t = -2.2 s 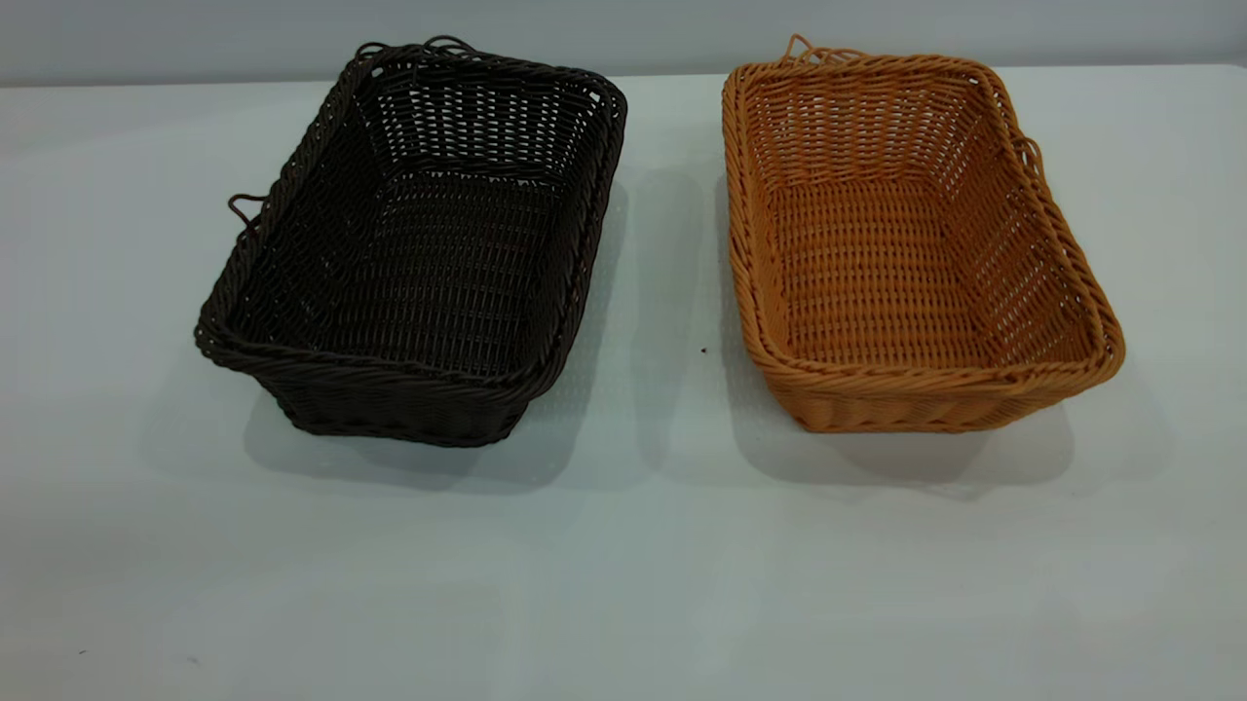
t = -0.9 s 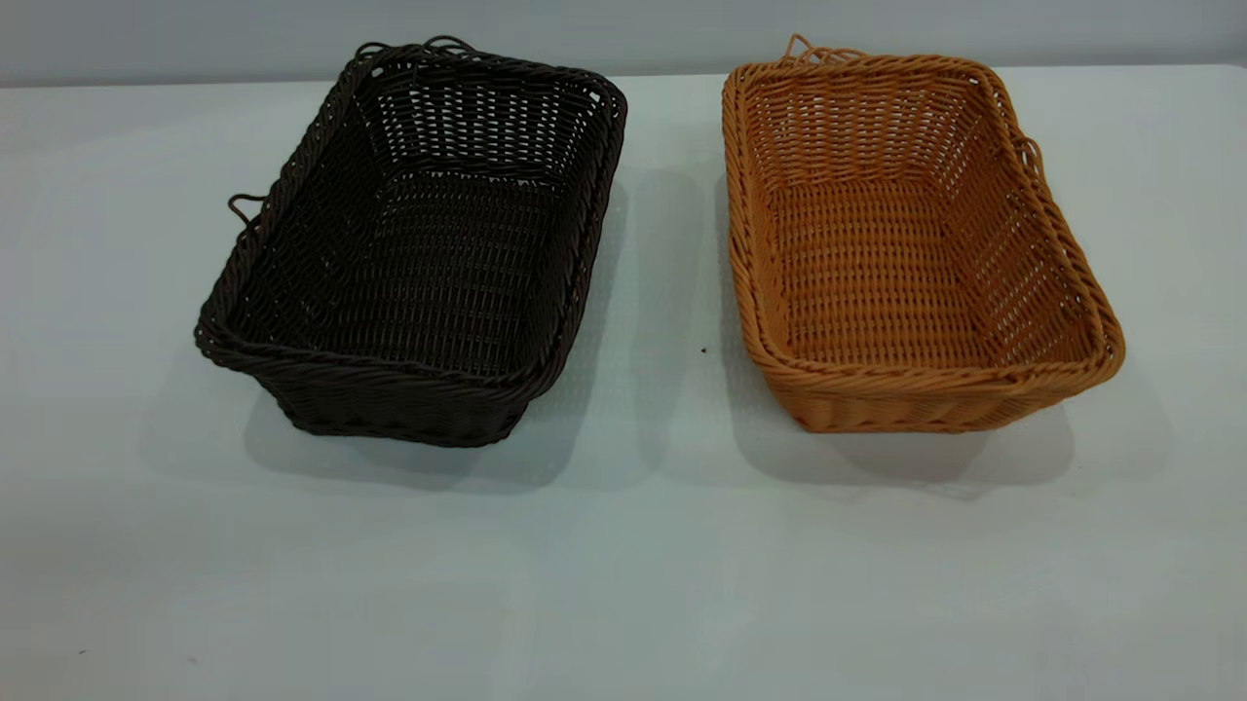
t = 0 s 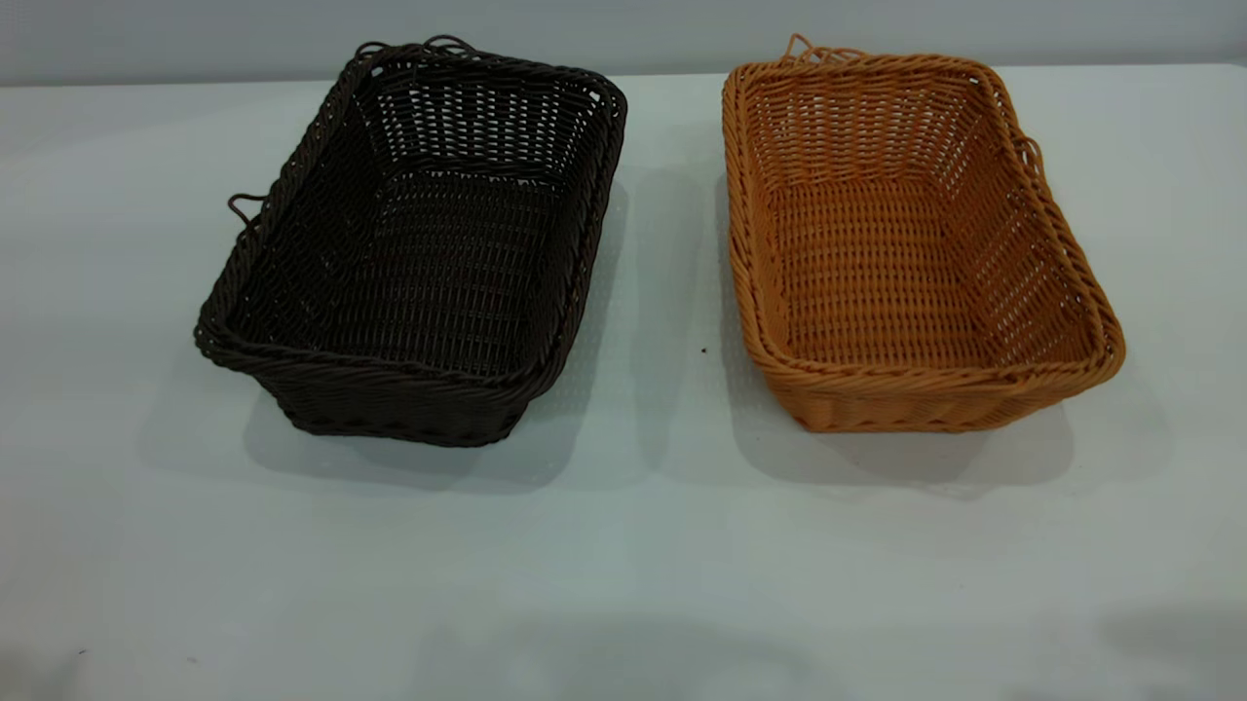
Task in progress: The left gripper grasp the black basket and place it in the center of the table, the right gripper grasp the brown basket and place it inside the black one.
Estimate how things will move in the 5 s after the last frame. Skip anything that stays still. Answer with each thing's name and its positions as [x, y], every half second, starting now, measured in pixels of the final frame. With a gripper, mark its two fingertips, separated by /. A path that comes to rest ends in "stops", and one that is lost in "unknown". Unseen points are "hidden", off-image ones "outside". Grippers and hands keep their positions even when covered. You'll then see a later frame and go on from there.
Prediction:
black wicker basket: [417, 245] [417, 245] [417, 245] [417, 245] [417, 245] [422, 250] [445, 292] [475, 346] [520, 355] [534, 345] [534, 345]
brown wicker basket: [910, 243] [910, 243] [910, 243] [910, 243] [910, 243] [896, 232] [910, 141] [946, 26] [951, 15] [951, 4] hidden
robot's left gripper: outside outside outside [164, 59]/[242, 58] [277, 173]/[343, 175] [326, 192]/[349, 194] [329, 180]/[336, 185] [505, 165]/[505, 175] [567, 176]/[567, 189] [572, 49]/[580, 117] outside
robot's right gripper: outside [774, 302]/[853, 414] [788, 322]/[826, 414] [860, 354]/[884, 438] [866, 343]/[889, 426] [885, 371]/[894, 399] [986, 180]/[991, 190] outside outside outside outside

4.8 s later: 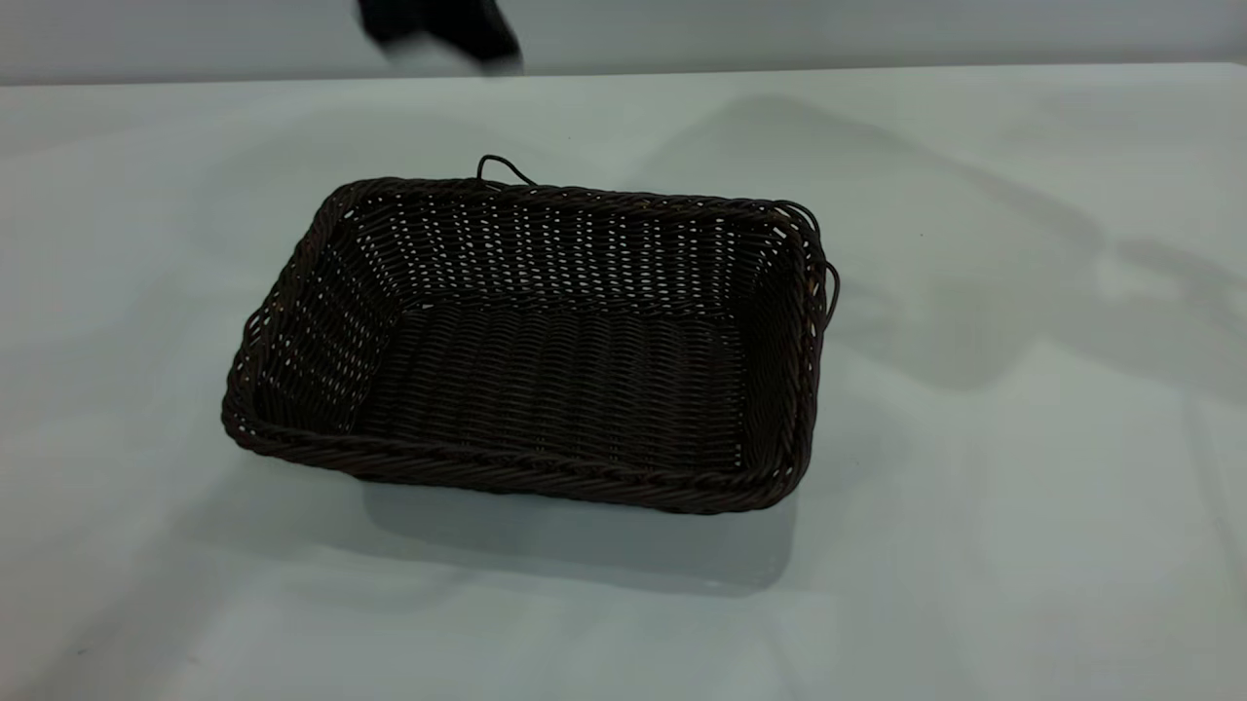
brown wicker basket: hidden [639, 35] [468, 255] [503, 266] [534, 278] [544, 298] stops
robot's right gripper: outside outside [745, 295]/[755, 299] [752, 315]/[799, 329] [769, 266]/[859, 279] [832, 78]/[926, 84] outside outside outside outside outside

